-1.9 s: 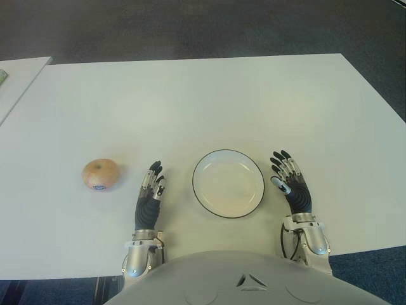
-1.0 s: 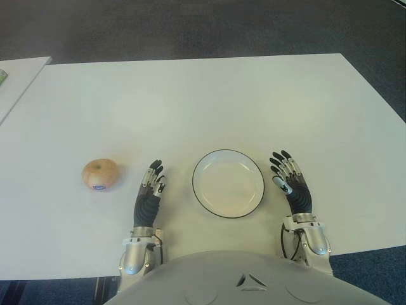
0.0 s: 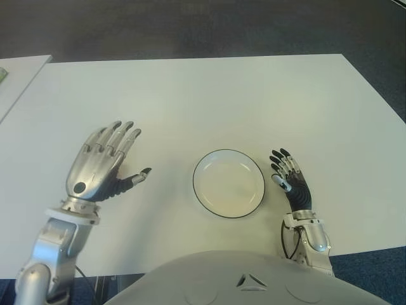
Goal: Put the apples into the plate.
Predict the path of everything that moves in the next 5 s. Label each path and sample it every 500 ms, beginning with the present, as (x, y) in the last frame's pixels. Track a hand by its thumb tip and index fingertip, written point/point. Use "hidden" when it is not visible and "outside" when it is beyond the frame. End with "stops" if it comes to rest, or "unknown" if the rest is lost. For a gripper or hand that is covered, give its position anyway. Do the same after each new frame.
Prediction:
yellow-red apple: hidden (101, 174) (101, 174) (101, 174) (101, 174) (101, 174) (101, 174) (101, 173) (101, 169) (98, 167) (97, 166)
left robot hand: (150, 169)/(140, 130) (136, 171)/(135, 133) (122, 177)/(123, 141) (119, 184)/(119, 149) (118, 188)/(117, 154) (118, 191)/(117, 158) (119, 189)/(118, 156) (121, 186)/(119, 154) (122, 181)/(120, 150) (122, 176)/(120, 145) (122, 175)/(115, 149)
right robot hand: (273, 175)/(271, 164) (276, 174)/(273, 163) (280, 175)/(274, 164) (283, 175)/(276, 164) (285, 175)/(277, 165) (285, 175)/(278, 165) (286, 177)/(281, 165) (288, 178)/(284, 166) (291, 179)/(286, 166) (294, 180)/(289, 167) (296, 181)/(292, 168)

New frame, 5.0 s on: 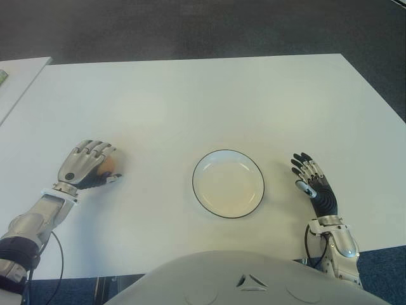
yellow-red apple: (97, 166) (95, 165) (93, 165) (93, 166) (92, 167) (91, 167) (91, 167) (91, 167) (93, 167) (100, 165) (107, 149)
left robot hand: (122, 175)/(115, 149) (122, 173)/(111, 152) (121, 175)/(109, 152) (121, 175)/(108, 153) (120, 175)/(107, 154) (119, 175)/(107, 155) (119, 175)/(107, 155) (119, 175)/(107, 156) (121, 175)/(108, 156) (127, 176)/(115, 154) (134, 166)/(125, 139)
right robot hand: (296, 181)/(292, 168) (299, 182)/(294, 168) (303, 181)/(298, 168) (304, 181)/(298, 168) (305, 180)/(298, 168) (305, 180)/(299, 168) (308, 178)/(300, 167) (310, 176)/(301, 167) stops

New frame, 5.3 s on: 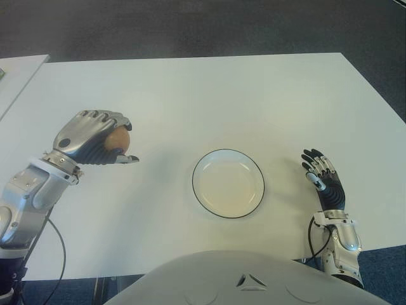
yellow-red apple: (110, 139) (117, 138) (175, 141) (204, 147) (223, 153) (229, 159) (227, 163) (225, 168) (225, 171) (225, 174) (224, 176)
left robot hand: (139, 159)/(131, 129) (145, 162)/(139, 129) (197, 168)/(196, 133) (223, 174)/(225, 139) (240, 180)/(243, 146) (245, 185)/(248, 152) (244, 189)/(246, 157) (243, 193)/(243, 163) (242, 196)/(243, 166) (241, 199)/(243, 169) (240, 201)/(243, 170)
right robot hand: (307, 173)/(302, 163) (307, 173)/(301, 163) (304, 172)/(299, 163) (301, 172)/(296, 162) (297, 173)/(292, 162) (295, 173)/(290, 162) (294, 173)/(289, 162) stops

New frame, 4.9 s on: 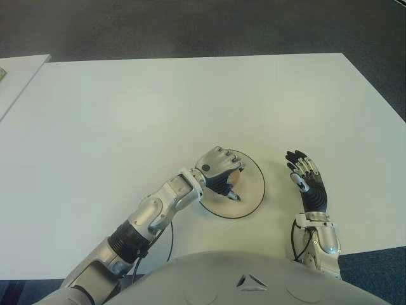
yellow-red apple: (223, 175) (224, 177) (225, 181) (224, 182) stops
left robot hand: (240, 201)/(242, 170) (242, 203)/(250, 167) (246, 210)/(258, 167) (250, 210)/(264, 164) (248, 197)/(257, 151) (216, 169)/(214, 133) (160, 153)/(149, 139) (154, 172)/(146, 159) (156, 176)/(150, 161) (162, 179)/(156, 162) (173, 179)/(168, 161)
right robot hand: (291, 173)/(287, 163) (291, 174)/(286, 163) (290, 175)/(285, 164) (289, 175)/(284, 164) (289, 176)/(283, 164) (288, 177)/(282, 165) (288, 179)/(282, 167) (286, 180)/(280, 168) (285, 181)/(279, 169) stops

